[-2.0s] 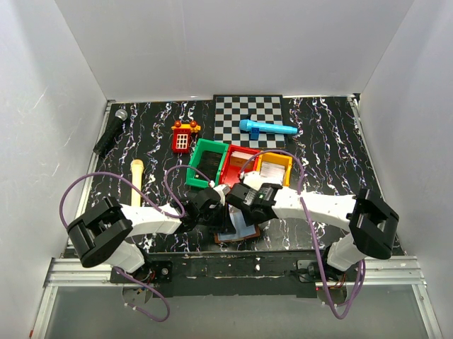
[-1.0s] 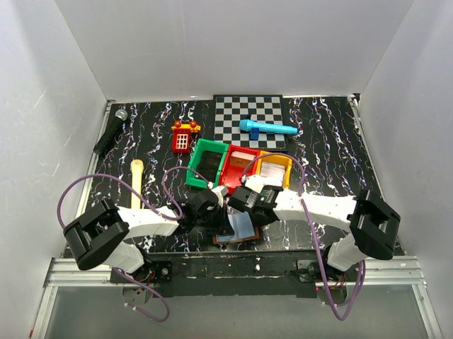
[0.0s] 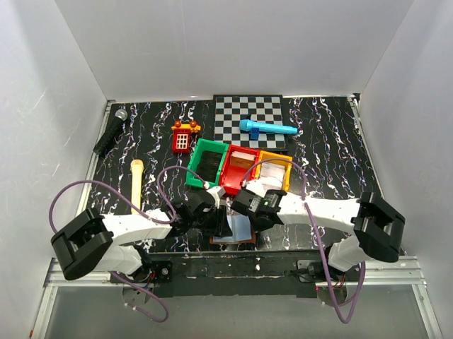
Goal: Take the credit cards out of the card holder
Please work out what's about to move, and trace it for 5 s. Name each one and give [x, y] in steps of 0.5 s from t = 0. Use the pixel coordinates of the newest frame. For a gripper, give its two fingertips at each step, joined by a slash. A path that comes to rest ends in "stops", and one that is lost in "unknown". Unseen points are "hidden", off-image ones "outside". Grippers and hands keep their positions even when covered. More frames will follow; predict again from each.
robot's left gripper: [227, 233]/[232, 234] [220, 224]/[229, 224] [213, 230]/[225, 230] [212, 232]/[225, 232] [217, 232]/[229, 232] [225, 232]/[236, 234] [231, 233]/[241, 235] [241, 233]/[251, 237] [237, 228]/[247, 232] [230, 233]/[239, 235] [229, 233]/[237, 235]
robot's right gripper: [261, 226]/[261, 226] [256, 230]/[256, 230] [253, 228]/[253, 228] [252, 228]/[252, 228] [253, 230]/[253, 230] [253, 232]/[253, 232] [254, 234]/[254, 234] [256, 234]/[256, 234] [263, 238]/[263, 238] [262, 238]/[272, 236] [256, 226]/[268, 223]

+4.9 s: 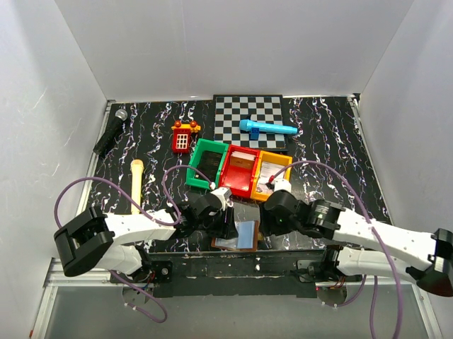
robot's left gripper: [229, 233]/[237, 235] [227, 232]/[232, 233] [225, 232]/[230, 232] [222, 230]/[227, 231] [218, 232]/[219, 232] [220, 233]/[220, 233] [220, 233]/[220, 233] stops
robot's right gripper: [260, 229]/[274, 226] [242, 233]/[245, 232] [236, 237]/[240, 237] [240, 233]/[243, 233] [236, 230]/[244, 229] [229, 232]/[238, 231] [229, 233]/[237, 232] [229, 233]/[236, 233] [231, 232]/[237, 233] [236, 231]/[238, 232] [238, 231]/[238, 231]

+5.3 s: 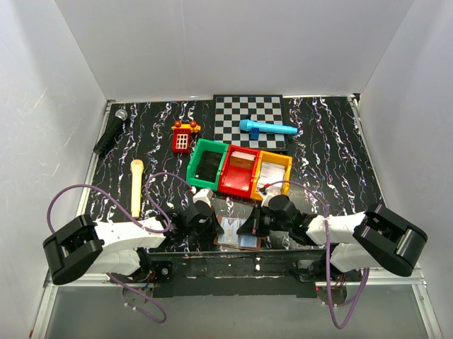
silver credit card: [229, 232] [231, 230] [232, 230] [233, 230] [233, 230] [234, 230] [236, 230] [237, 230] [239, 230] stops

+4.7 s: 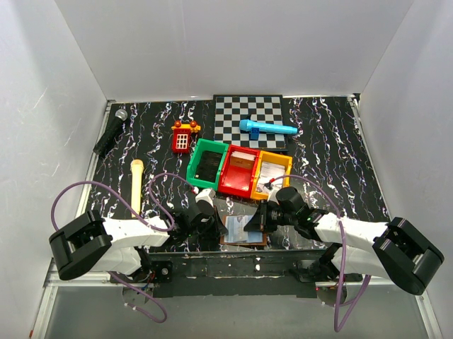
silver credit card: [241, 230] [243, 229] [248, 230] [252, 227] [257, 210] [252, 226] [247, 240] [247, 239] [244, 234] [241, 229] [240, 227]
robot's left gripper: [227, 232]/[227, 232] [227, 232]/[227, 232] [225, 233]/[225, 233] [219, 233]/[224, 233] [217, 212]/[230, 214] [219, 218]/[223, 232] [234, 224]/[236, 238] [237, 234]/[237, 234] [228, 225]/[228, 225] stops
robot's right gripper: [245, 227]/[246, 227] [247, 227]/[247, 227] [253, 228]/[253, 228] [256, 228]/[256, 228] [262, 205]/[262, 205] [257, 224]/[257, 224] [251, 237]/[251, 237] [249, 239]/[250, 235] [247, 228]/[250, 222] [247, 216]/[252, 209] [242, 219]/[246, 214]

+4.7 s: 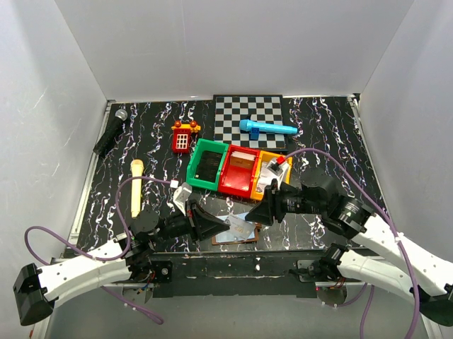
silver credit card: [240, 227] [240, 227] [240, 227] [242, 220] [261, 197] [271, 194] [271, 184] [269, 183] [268, 185] [268, 184] [268, 181]
robot's left gripper: [229, 226]/[229, 226] [229, 225]/[229, 225] [229, 225]/[229, 225] [225, 218]/[229, 226] [212, 211]/[219, 216] [213, 212]/[220, 216] [213, 213]/[220, 218] stops
robot's right gripper: [245, 217]/[250, 211] [243, 220]/[245, 216] [243, 221]/[244, 219] [246, 220]/[246, 220] [265, 196]/[265, 196] [274, 193]/[274, 193] [273, 180]/[273, 180] [273, 179]/[273, 179] [272, 186]/[272, 186] [270, 188]/[270, 188] [271, 184]/[271, 184]

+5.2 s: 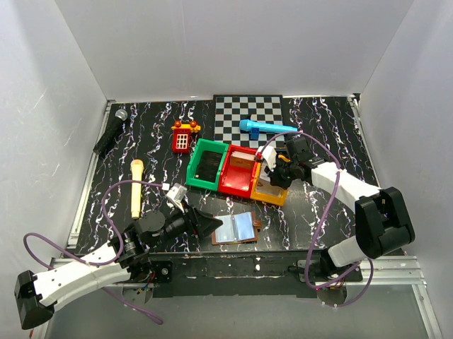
robot's left gripper: [214, 216]/[222, 221] [213, 217]/[221, 222] [213, 218]/[222, 223] [213, 218]/[222, 223] [213, 219]/[222, 224] [213, 219]/[222, 224] [213, 219]/[222, 224] [213, 219]/[222, 224] [211, 221]/[221, 225] [207, 227]/[217, 225] [204, 228]/[214, 226]
robot's right gripper: [272, 183]/[272, 183] [273, 182]/[273, 182] [272, 186]/[272, 186] [275, 182]/[275, 182] [273, 180]/[273, 180] [274, 180]/[274, 179] [273, 178]/[275, 175] [273, 163]/[277, 159] [248, 194]/[266, 177] [249, 223]/[268, 210] [252, 225]/[268, 215]

